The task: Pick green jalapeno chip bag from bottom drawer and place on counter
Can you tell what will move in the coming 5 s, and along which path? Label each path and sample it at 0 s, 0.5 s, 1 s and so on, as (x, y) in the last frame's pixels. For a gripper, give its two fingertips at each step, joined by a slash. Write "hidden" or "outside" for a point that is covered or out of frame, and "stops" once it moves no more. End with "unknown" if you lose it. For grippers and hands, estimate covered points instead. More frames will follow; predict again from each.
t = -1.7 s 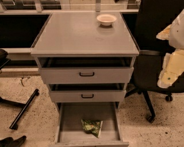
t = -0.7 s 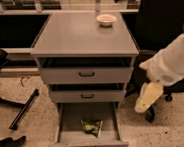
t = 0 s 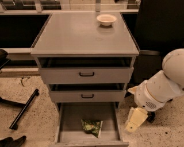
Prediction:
robot gripper: (128, 131)/(128, 90) (121, 133)/(124, 93) (110, 135)/(115, 99) (100, 136)/(107, 102) (99, 135)/(107, 101) (97, 136)/(106, 104) (96, 141)/(106, 112) (94, 136)/(108, 111) (94, 134)/(108, 109) (93, 133)/(107, 110) (93, 132)/(106, 110)

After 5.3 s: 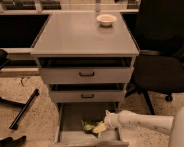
green jalapeno chip bag: (92, 127) (92, 127) (92, 127) (92, 127) (92, 127) (92, 127) (91, 129) (92, 127) (92, 122) (92, 118) (89, 116)
robot gripper: (93, 131)/(106, 111) (90, 133)/(102, 113) (88, 134)/(98, 115) (88, 134)/(97, 115) (87, 135)/(96, 117) (86, 135)/(93, 120) (86, 131)/(91, 123) (87, 128)/(91, 123) (87, 124)/(91, 118) (87, 119)/(91, 113) (84, 117)/(88, 111)

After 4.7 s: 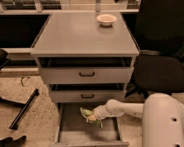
green jalapeno chip bag: (92, 117) (87, 115) (84, 114) (82, 114) (80, 113) (77, 94) (76, 86) (73, 80) (60, 70) (46, 60) (42, 53)
robot gripper: (87, 118)/(91, 112) (83, 116)/(87, 110) (80, 116)/(84, 109) (77, 115)/(81, 109) (75, 115)/(79, 108) (73, 97)/(77, 89) (72, 88)/(76, 80) (69, 82)/(73, 74) (56, 73)/(59, 63) (41, 63)/(44, 51) (37, 56)/(40, 44)

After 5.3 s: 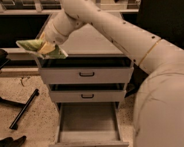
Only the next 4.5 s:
green jalapeno chip bag: (42, 49) (58, 32) (73, 34) (81, 39) (80, 37) (80, 35) (81, 38) (80, 38) (80, 38) (79, 40)
robot gripper: (38, 52)/(40, 40) (54, 35)/(56, 25) (68, 37)/(71, 28) (77, 41)/(80, 33) (76, 39)/(79, 31) (76, 37)/(79, 30) (76, 39)/(80, 32) (75, 39)/(79, 32) (75, 40)/(79, 32) (74, 46)/(79, 24)

